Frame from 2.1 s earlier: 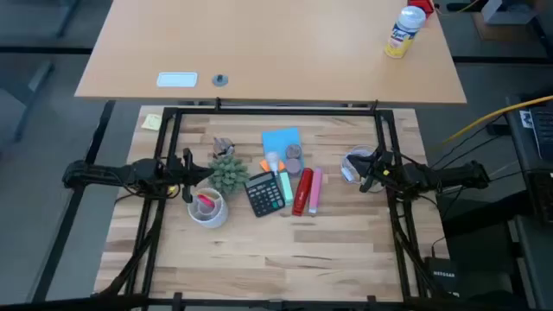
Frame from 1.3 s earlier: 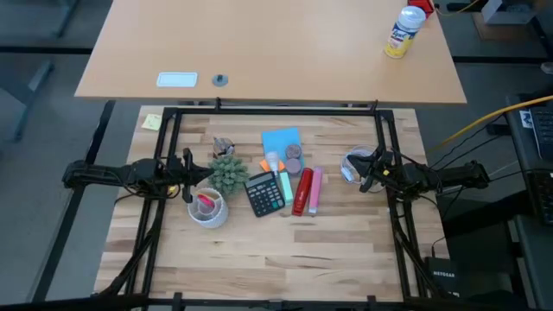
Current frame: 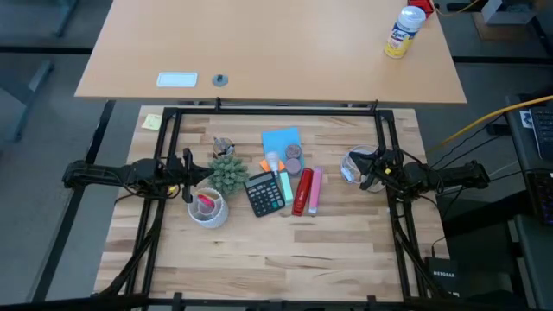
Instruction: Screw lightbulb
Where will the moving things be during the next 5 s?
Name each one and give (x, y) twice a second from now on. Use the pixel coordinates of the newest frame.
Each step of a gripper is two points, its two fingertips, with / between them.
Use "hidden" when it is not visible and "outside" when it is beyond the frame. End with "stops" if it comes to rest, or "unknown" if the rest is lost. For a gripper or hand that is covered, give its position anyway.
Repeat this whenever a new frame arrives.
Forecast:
robot's right gripper: (350, 154)/(350, 153) (357, 145)/(358, 143) (368, 139)/(372, 134) (371, 145)/(373, 139) (374, 166)/(378, 161) (378, 175)/(383, 171) (375, 175)/(379, 172) (373, 178)/(377, 176) (372, 179)/(377, 177) (371, 179)/(376, 177) (369, 187)/(371, 186)

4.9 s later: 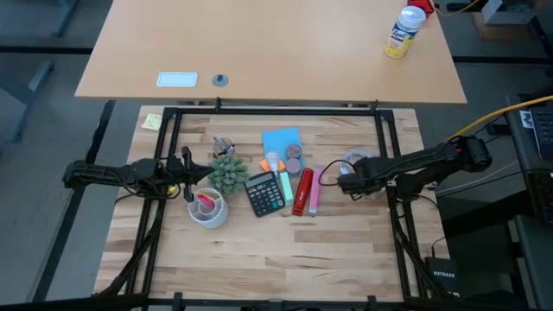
white lightbulb: (273, 162) (273, 162) (273, 162) (273, 161) (274, 160) (279, 156) (284, 153) (283, 154) (281, 157) stops
round lamp base with socket: (371, 185) (351, 196) (317, 220) (306, 223) (298, 219) (293, 206) (294, 201) (291, 201) stops
coiled white power cord: (357, 167) (344, 170) (339, 185) (337, 194) (335, 198) stops
black calculator: (264, 194) (264, 194) (264, 194) (264, 194) (265, 192) (265, 185) (265, 181) stops
red stapler: (302, 192) (302, 192) (302, 192) (303, 190) (304, 185) (308, 173) (310, 168) stops
pink highlighter: (315, 190) (315, 190) (315, 190) (314, 189) (314, 186) (317, 178) stops
mint green highlighter: (286, 187) (286, 187) (286, 187) (286, 187) (288, 184) (295, 175) (299, 170) stops
orange sticky notes: (272, 167) (272, 167) (272, 167) (272, 166) (273, 164) (278, 160) (281, 157) stops
double round clip container: (294, 159) (294, 159) (294, 159) (293, 158) (294, 155) (296, 146) (298, 142) stops
robot's right gripper: (370, 186)/(374, 184) (348, 199)/(349, 198) (318, 223)/(319, 222) (295, 238)/(297, 236) (288, 220)/(292, 216) (287, 199)/(293, 194) (285, 200)/(292, 193) (275, 194)/(283, 183) (280, 166)/(289, 157) (283, 171)/(290, 161) (281, 175)/(288, 166)

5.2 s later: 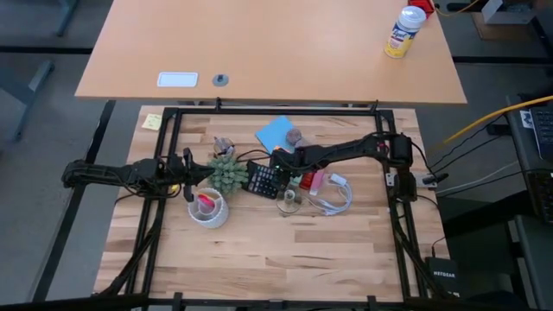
white lightbulb: (278, 160) hidden (294, 150) (311, 146) (330, 148) (335, 167) (318, 180) (298, 187) (295, 189) (291, 190) (289, 191)
robot's left gripper: (214, 169)/(215, 170) (215, 169)/(215, 171) (215, 169)/(215, 170) (204, 161)/(204, 162) (234, 158)/(234, 159) (280, 163)/(281, 164) (281, 156)/(281, 157) (284, 159)/(284, 160) (288, 163)/(288, 164) (288, 166)/(288, 167) (286, 185)/(286, 186)
robot's right gripper: (279, 174)/(287, 165) (281, 170)/(285, 165) (280, 162)/(284, 155) (303, 151)/(308, 144) (332, 151)/(339, 143) (331, 172)/(336, 167) (313, 188)/(314, 180) (296, 194)/(295, 186) (290, 197)/(289, 189) stops

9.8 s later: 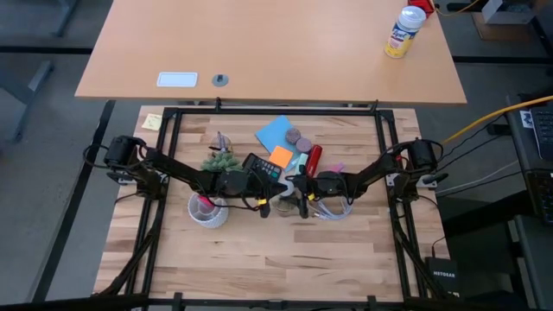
robot's right gripper: (279, 199)/(279, 188) (279, 198)/(280, 186) (280, 197)/(281, 185) (281, 197)/(282, 186) (287, 197)/(287, 186) (294, 195)/(295, 183) (298, 183)/(300, 171) (293, 175)/(293, 173) (287, 178)/(287, 178) stops

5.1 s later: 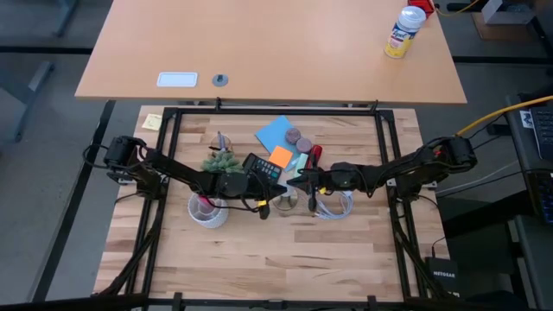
robot's left gripper: (286, 189)/(286, 190) (286, 189)/(286, 190) (283, 192)/(283, 193) (278, 193)/(279, 194) (276, 187)/(276, 188) (274, 179)/(275, 180) (277, 199)/(277, 200) (283, 198)/(283, 199) (279, 192)/(280, 193) (275, 184)/(275, 185) (274, 185)/(275, 185)

